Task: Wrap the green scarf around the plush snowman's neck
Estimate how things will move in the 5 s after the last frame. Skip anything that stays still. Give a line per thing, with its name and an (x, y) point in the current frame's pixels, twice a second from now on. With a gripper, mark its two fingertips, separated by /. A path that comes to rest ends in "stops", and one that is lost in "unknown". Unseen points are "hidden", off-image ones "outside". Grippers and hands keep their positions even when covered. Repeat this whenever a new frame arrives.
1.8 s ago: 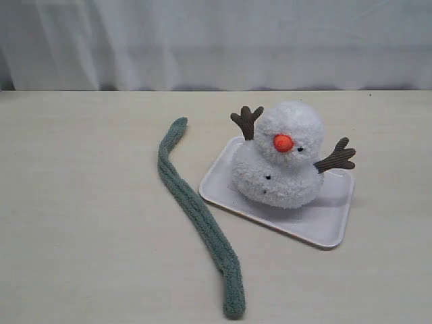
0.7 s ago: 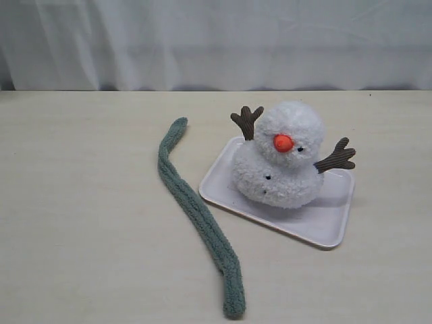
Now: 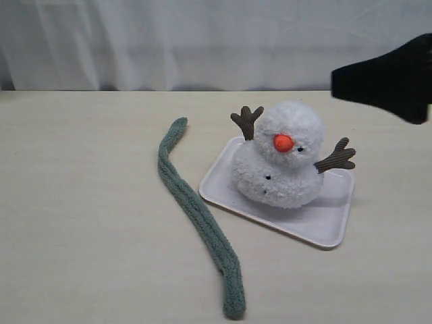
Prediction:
green scarf: (200, 217) (200, 217) (200, 217) (200, 217) (201, 217) (200, 219) (218, 179) (249, 142) (283, 129) (274, 124) (276, 128)
robot's right gripper: (331, 84)/(373, 73) (197, 201)/(233, 173) (195, 222)/(227, 200) (186, 225)/(216, 203) (176, 234)/(206, 214) (193, 227)/(196, 225) (201, 198)/(204, 196) (245, 108)/(247, 106) (291, 74)/(294, 71) (257, 62)/(260, 59) (301, 78)/(303, 75)

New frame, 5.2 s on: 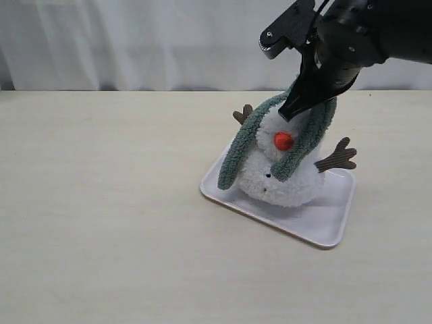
green scarf: (280, 132) (282, 141) (280, 148) (283, 147) (283, 146) (283, 146) (279, 147) (276, 150) (280, 148) stops
robot's right gripper: (315, 90)/(318, 88) (314, 117)/(328, 102) (310, 129)/(333, 109) (307, 94)/(320, 87) (356, 105)/(359, 105) (350, 128)/(352, 128) (325, 129)/(327, 129) (324, 147)/(326, 147) (340, 114)/(342, 114) (333, 87)/(335, 87) (320, 118)/(322, 118)

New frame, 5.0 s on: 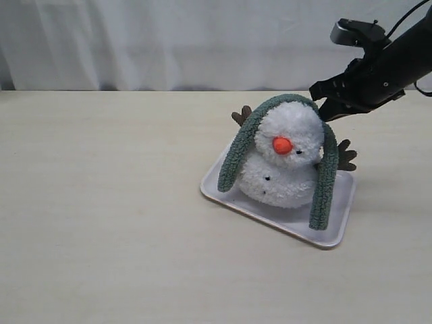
robot's right gripper: (320, 118)/(322, 118) (317, 131)/(319, 131) (324, 120)/(344, 120) (306, 188)/(334, 189) (305, 190)/(328, 192) (300, 192)/(302, 193) (289, 192)/(291, 193) (276, 196)/(295, 200) (258, 200)/(276, 217) (249, 200)/(269, 214) (238, 130)/(247, 134)

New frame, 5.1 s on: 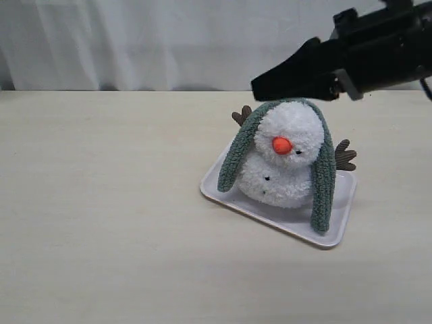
robot's right gripper: (251, 96)/(255, 96) (366, 13)/(369, 13) (272, 79)/(274, 78) (259, 125)/(261, 124) (253, 137)/(255, 136) (244, 116)/(269, 101) (270, 95)/(272, 94) (264, 106)/(266, 105) (265, 89)/(267, 88) (274, 110)/(276, 109) (267, 125)/(269, 124)

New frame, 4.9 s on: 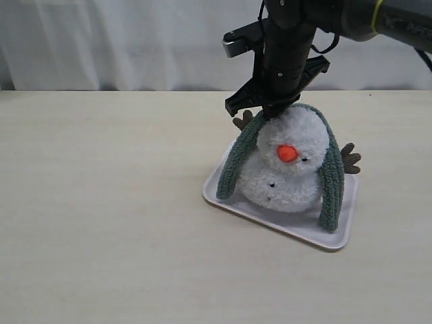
green scarf: (285, 159) (285, 166) (285, 168) (286, 167) (286, 167) (286, 167) (286, 167) (283, 166) (278, 165) (288, 169) (291, 171)
robot's right gripper: (268, 120)/(271, 119) (261, 140)/(264, 139) (232, 115)/(255, 104) (213, 158)/(214, 124) (228, 180)/(221, 149) (235, 180)/(228, 155) (232, 168)/(231, 166) (213, 166)/(213, 164) (212, 164)/(213, 161) (254, 202)/(254, 199) (256, 220)/(260, 194)

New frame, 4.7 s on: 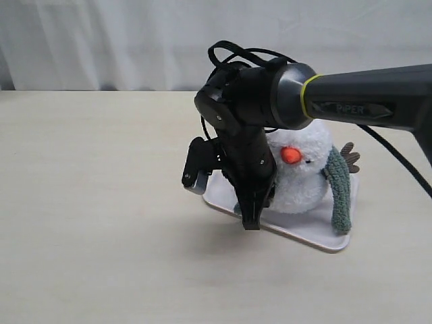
green scarf: (292, 170) (289, 172) (287, 173) (287, 173) (286, 173) (286, 173) (286, 173) (284, 172) (282, 170) (272, 178) (266, 181)
robot's right gripper: (262, 206)/(262, 196) (238, 232)/(246, 207) (192, 220)/(212, 199) (317, 111)/(360, 93) (308, 197)/(346, 188) (333, 202)/(370, 186) (333, 211)/(367, 195) (331, 209)/(334, 208) (324, 198)/(327, 198) (288, 237)/(291, 236) (279, 247)/(282, 246)

